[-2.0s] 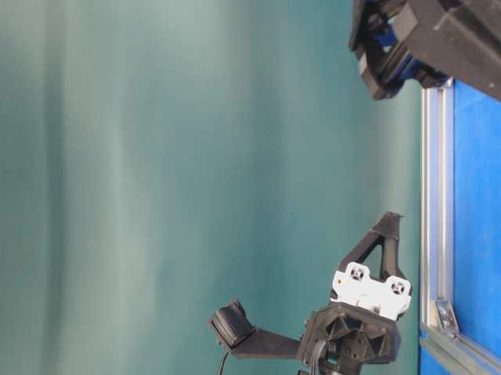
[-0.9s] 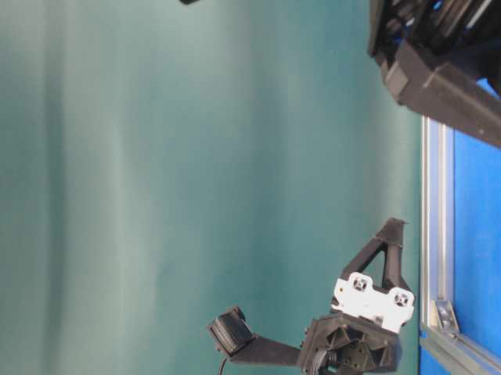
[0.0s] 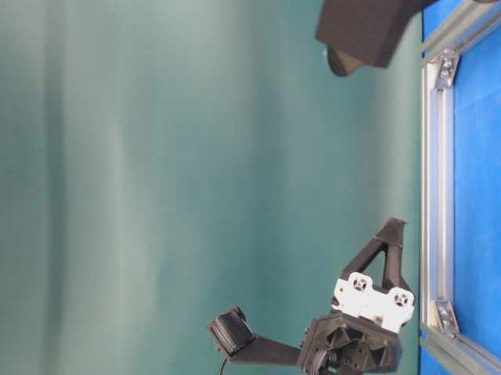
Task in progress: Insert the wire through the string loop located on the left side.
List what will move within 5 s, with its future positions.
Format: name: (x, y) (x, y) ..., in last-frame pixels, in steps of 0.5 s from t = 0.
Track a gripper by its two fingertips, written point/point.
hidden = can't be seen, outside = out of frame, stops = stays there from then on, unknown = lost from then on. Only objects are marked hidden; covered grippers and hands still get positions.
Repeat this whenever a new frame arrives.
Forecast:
black USB wire: hidden hidden hidden hidden hidden hidden hidden hidden (491, 249) (494, 316) (497, 330)
right gripper: outside outside outside outside outside outside outside outside (495, 208)/(488, 211) (499, 260)/(492, 262) (499, 277)/(499, 278)

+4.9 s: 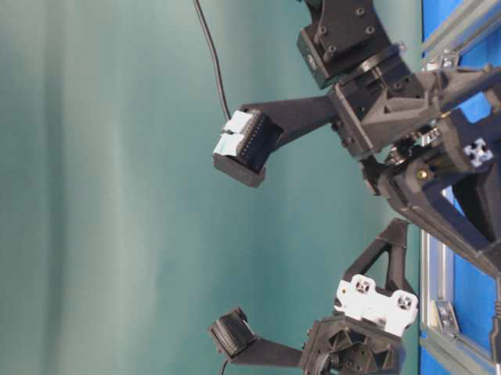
left gripper: (407, 223)/(397, 219) (407, 223)/(397, 219) (407, 223)/(397, 219) (407, 223)/(397, 219) (407, 223)/(397, 219) (407, 223)/(397, 219) (407, 223)/(397, 219) (407, 223)/(397, 219) (412, 234)/(401, 230) (413, 323)/(404, 319) outside
right gripper: (499, 277)/(499, 278) (499, 277)/(499, 278) (499, 277)/(499, 278) (499, 277)/(499, 278) (499, 277)/(499, 279) (499, 289)/(499, 291) (499, 345)/(499, 345) (499, 371)/(499, 371) stops

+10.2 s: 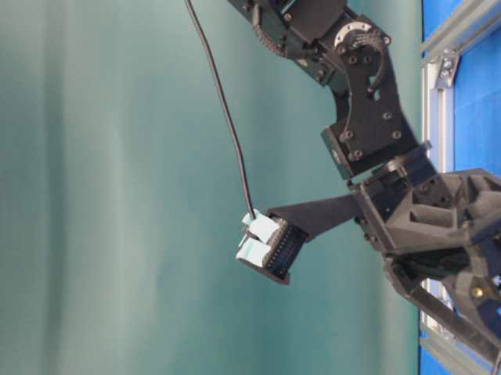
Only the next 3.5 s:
right gripper: (499, 373)/(499, 366) (499, 373)/(499, 366) (499, 373)/(499, 366) (499, 373)/(499, 366) (499, 373)/(499, 367) (499, 373)/(493, 366) (455, 373)/(432, 361) (384, 373)/(356, 355)

